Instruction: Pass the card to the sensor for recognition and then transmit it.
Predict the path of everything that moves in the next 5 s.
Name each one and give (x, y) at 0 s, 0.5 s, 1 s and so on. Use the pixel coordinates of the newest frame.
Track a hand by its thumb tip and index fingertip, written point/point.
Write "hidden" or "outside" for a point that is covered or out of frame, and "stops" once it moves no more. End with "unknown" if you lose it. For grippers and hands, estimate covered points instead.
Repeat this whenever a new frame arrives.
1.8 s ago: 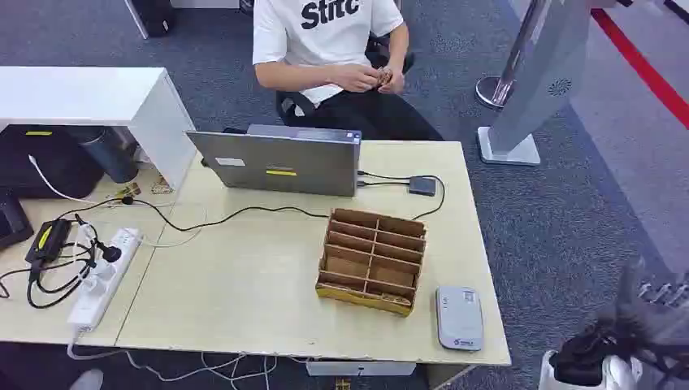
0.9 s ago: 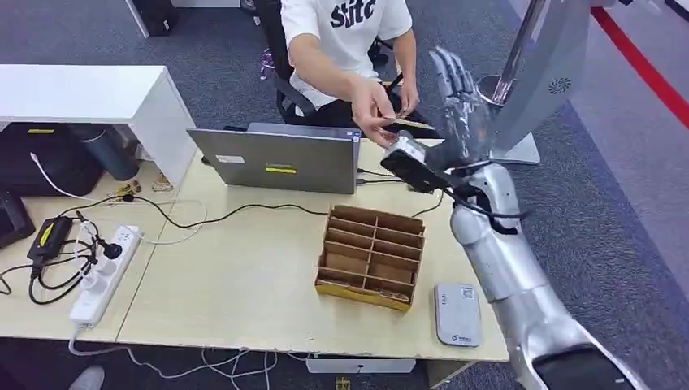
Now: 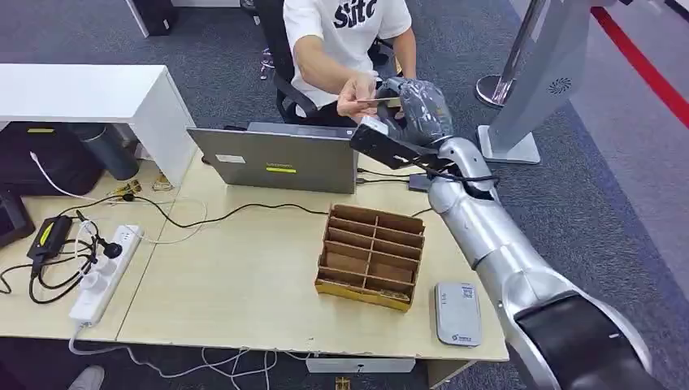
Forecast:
yellow patterned card: (379, 101) (405, 115) (446, 164) (488, 212) (514, 234) (537, 249) (506, 254) (490, 264) (485, 267) (481, 262) (477, 256)
robot hand: (383, 107)/(385, 85) (403, 115)/(407, 98) (445, 166)/(450, 148) (488, 216)/(493, 199) (515, 238)/(520, 218) (538, 253)/(543, 229) (510, 256)/(507, 234) (496, 263)/(490, 243) (492, 265)/(484, 245) (488, 259)/(482, 239) (484, 253)/(479, 234)
human hand on the left: (365, 105)/(374, 105) (361, 62)/(368, 98) (360, 73)/(366, 98) (360, 84)/(364, 97) (354, 88)/(359, 99) (348, 90)/(352, 102) (324, 93)/(324, 106) (293, 85)/(287, 100) (284, 78)/(275, 94) (286, 80)/(278, 96) (288, 82)/(280, 97)
human hand on the right: (403, 101)/(397, 115) (404, 94)/(401, 107) (384, 90)/(380, 105) (365, 87)/(360, 103) (356, 87)/(353, 102) (351, 87)/(348, 102) (323, 90)/(323, 104) (289, 85)/(290, 98) (275, 81)/(278, 93) stops

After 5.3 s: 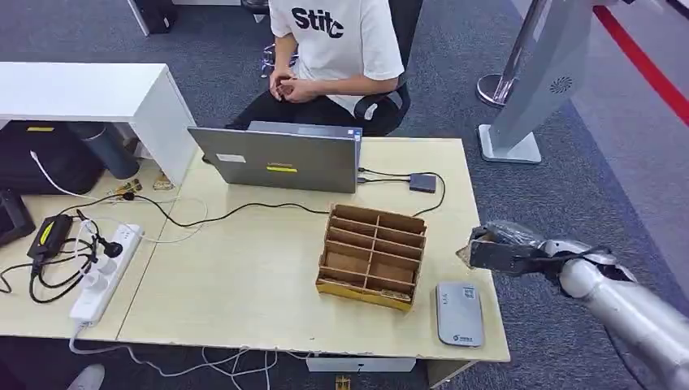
yellow patterned card: (475, 253) (392, 148) (344, 111) (319, 120) (274, 70) (291, 79) (292, 83) (297, 82) (309, 95) (299, 95) (293, 90)
robot hand: (481, 250)/(477, 231) (398, 153)/(395, 127) (348, 119)/(347, 92) (321, 128)/(322, 101) (317, 137)/(310, 51) (368, 200)/(371, 125) (413, 242)/(427, 170) (433, 269)/(441, 196) (448, 307)/(453, 234) (414, 310)/(413, 239) (391, 309)/(385, 240)
human hand on the left: (290, 83)/(281, 98) (283, 77)/(273, 97) (279, 73)/(270, 94) (279, 70)/(269, 90) (271, 64)/(264, 82) (294, 72)/(285, 90) (295, 78)/(287, 97) (299, 75)/(293, 95) (310, 84)/(303, 103) (300, 84)/(292, 101) (295, 80)/(286, 98)
human hand on the right: (281, 83)/(283, 95) (338, 79)/(335, 95) (339, 89)/(334, 105) (303, 108)/(296, 121) (273, 61)/(264, 78) (293, 71)/(290, 85) (290, 75)/(290, 89) (295, 82)/(294, 95) (306, 87)/(306, 102) (296, 89)/(295, 103) (290, 84)/(290, 99)

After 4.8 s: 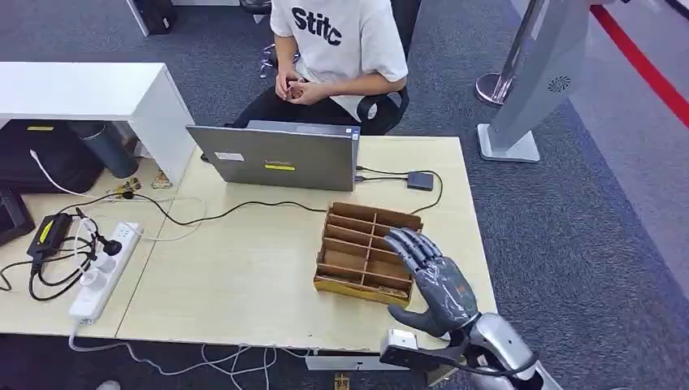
yellow patterned card: (389, 293) (389, 293) (389, 293) (389, 293) (389, 293) (389, 293) (389, 293) (389, 293) (396, 290) (399, 285) (404, 271)
robot hand: (390, 308)/(385, 238) (392, 311)/(384, 243) (394, 315)/(384, 249) (396, 319)/(384, 254) (398, 321)/(383, 259) (403, 317)/(389, 256) (402, 317)/(389, 256) (402, 315)/(389, 256) (406, 299)/(401, 275) (406, 289)/(404, 274) (413, 273)/(411, 260)

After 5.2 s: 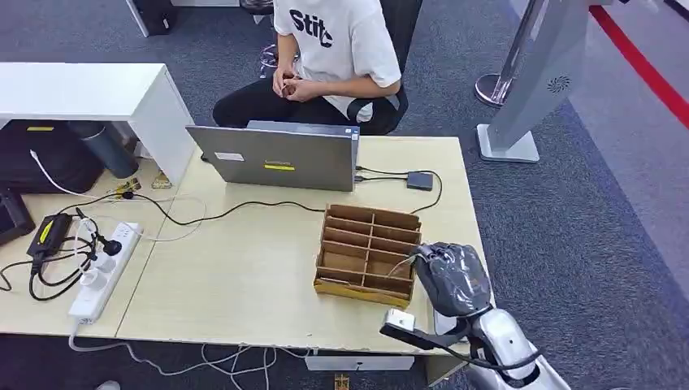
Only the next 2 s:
yellow patterned card: (406, 265) (385, 167) (365, 64) (335, 56) (313, 26)
robot hand: (417, 265)/(415, 253) (402, 162)/(399, 148) (369, 70)/(370, 50) (347, 69)/(349, 43) (339, 71)/(351, 24)
human hand on the left: (293, 76)/(284, 94) (276, 65)/(257, 83) (309, 55)/(298, 64) (320, 60)/(317, 66) (312, 33)/(313, 40)
human hand on the right: (284, 81)/(286, 96) (285, 94)/(284, 107) (285, 96)/(279, 109) (295, 101)/(289, 113) (294, 101)/(289, 114)

